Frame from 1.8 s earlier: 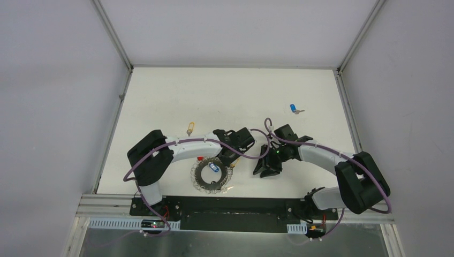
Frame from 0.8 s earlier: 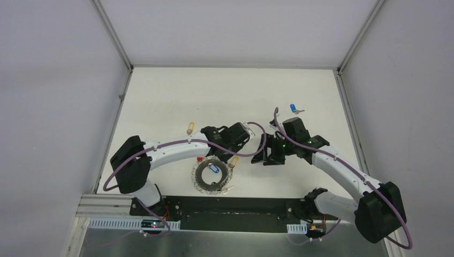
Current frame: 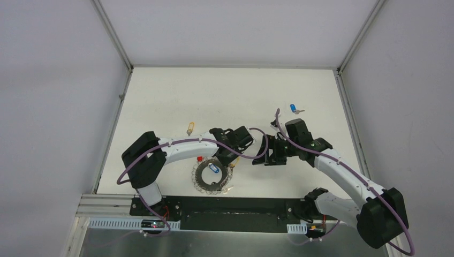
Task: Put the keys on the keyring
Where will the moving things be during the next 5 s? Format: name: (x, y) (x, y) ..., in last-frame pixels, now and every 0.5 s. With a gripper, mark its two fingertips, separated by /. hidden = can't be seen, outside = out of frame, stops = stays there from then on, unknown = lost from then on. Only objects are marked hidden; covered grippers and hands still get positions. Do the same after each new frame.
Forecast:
robot's left gripper: (224, 161)/(225, 163) (225, 161)/(227, 162) (225, 161)/(227, 163) (224, 161)/(225, 162) (222, 159)/(222, 159) (220, 158)/(220, 158) (218, 157)/(219, 158) (219, 159)/(220, 160) (220, 159)/(221, 160) (220, 160)/(220, 160) (223, 152)/(223, 152)

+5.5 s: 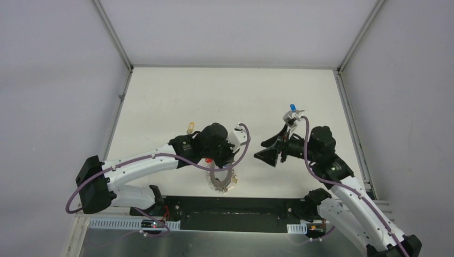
large metal keyring with keys: (221, 174) (230, 175) (236, 173) (235, 172) (234, 172) (235, 173) (238, 174) (239, 172) (239, 176) (239, 178) (240, 180)
robot's left gripper: (233, 161)/(233, 161) (241, 165)/(241, 165) (239, 163)/(239, 163) (237, 161)/(237, 161) (237, 161)/(237, 161) (238, 160)/(238, 160) (239, 162)/(239, 162) (239, 163)/(239, 163) (238, 163)/(238, 164) (231, 159)/(233, 164) (235, 166)/(235, 173)
robot's right gripper: (254, 154)/(260, 145) (253, 162)/(254, 154) (246, 172)/(246, 170) (238, 181)/(238, 176) (237, 174)/(238, 166) (236, 172)/(238, 162) (236, 166)/(240, 158) (237, 166)/(237, 164) (237, 166)/(237, 166) (239, 169)/(239, 169) (239, 170)/(239, 170)

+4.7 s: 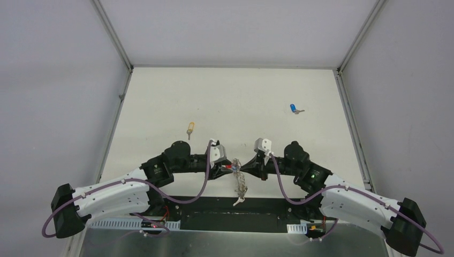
large metal keyring with keys: (239, 179) (240, 180) (239, 180) (238, 179) (237, 178) (237, 177) (237, 176) (235, 174) (231, 173) stops
robot's left gripper: (231, 164)/(233, 170) (236, 167)/(237, 174) (240, 171)/(240, 171) (238, 172)/(238, 172) (237, 171)/(237, 171) (237, 168)/(237, 168) (236, 166)/(236, 166) (234, 164)/(234, 164) (233, 166)/(233, 166) (230, 163)/(230, 163) (229, 163)/(229, 163)
robot's right gripper: (239, 169)/(239, 169) (239, 171)/(239, 171) (239, 172)/(239, 172) (243, 176)/(246, 159) (246, 176)/(249, 161) (245, 176)/(245, 168) (241, 173)/(242, 168) (241, 171)/(242, 165) (240, 174)/(241, 161) (235, 171)/(236, 161) (229, 167)/(230, 160)

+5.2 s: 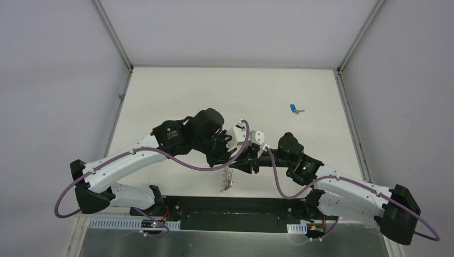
robot's left gripper: (229, 163)/(229, 163) (229, 164)/(229, 164) (227, 153)/(230, 162) (230, 155)/(232, 168) (232, 159)/(232, 169) (232, 164)/(233, 170) (234, 166)/(234, 167) (231, 165)/(231, 165) (226, 165)/(226, 165) stops
robot's right gripper: (228, 166)/(229, 161) (227, 165)/(227, 165) (231, 166)/(231, 166) (233, 167)/(233, 167) (234, 167)/(234, 167) (234, 167)/(234, 167) (234, 168)/(234, 168) (235, 172)/(235, 161) (236, 173)/(237, 159) (228, 168)/(228, 162) (227, 168)/(227, 165)

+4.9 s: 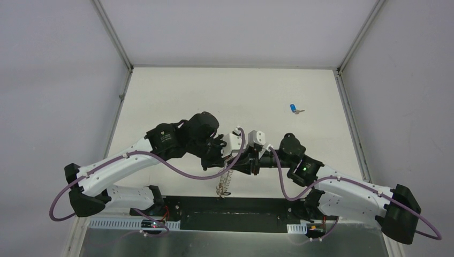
large metal keyring with keys: (226, 176) (226, 175) (227, 175) (234, 176) stops
robot's left gripper: (225, 166)/(225, 166) (226, 167)/(226, 167) (230, 160)/(231, 166) (228, 157)/(229, 169) (236, 160)/(237, 168) (234, 164)/(235, 171) (237, 167)/(237, 168) (234, 161)/(235, 167) (234, 165)/(235, 170) stops
robot's right gripper: (227, 167)/(227, 164) (226, 167)/(226, 167) (230, 166)/(230, 166) (236, 168)/(236, 168) stops

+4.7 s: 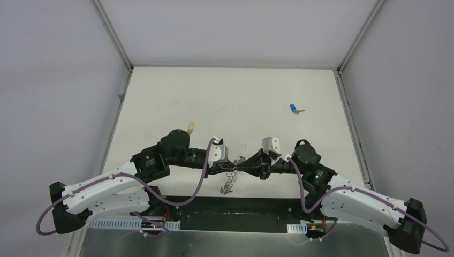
large metal keyring with keys: (233, 175) (233, 176) (236, 177) (235, 176) (234, 175) (234, 175) (229, 174) (223, 171) (219, 169) (220, 169) (223, 169)
robot's left gripper: (235, 167)/(235, 168) (233, 165)/(233, 169) (236, 166)/(236, 169) (235, 168)/(235, 168) (235, 165)/(235, 166) (235, 167)/(235, 167) (228, 165)/(228, 165) (224, 161)/(224, 161) (217, 160)/(217, 160) stops
robot's right gripper: (234, 167)/(234, 167) (234, 168)/(234, 168) (234, 168)/(234, 168) (234, 168)/(234, 168) (234, 167)/(234, 167) (234, 167)/(234, 167) (235, 174)/(236, 156) (229, 171)/(230, 159) (224, 166)/(224, 160) (220, 162)/(221, 156) (221, 159)/(221, 159)

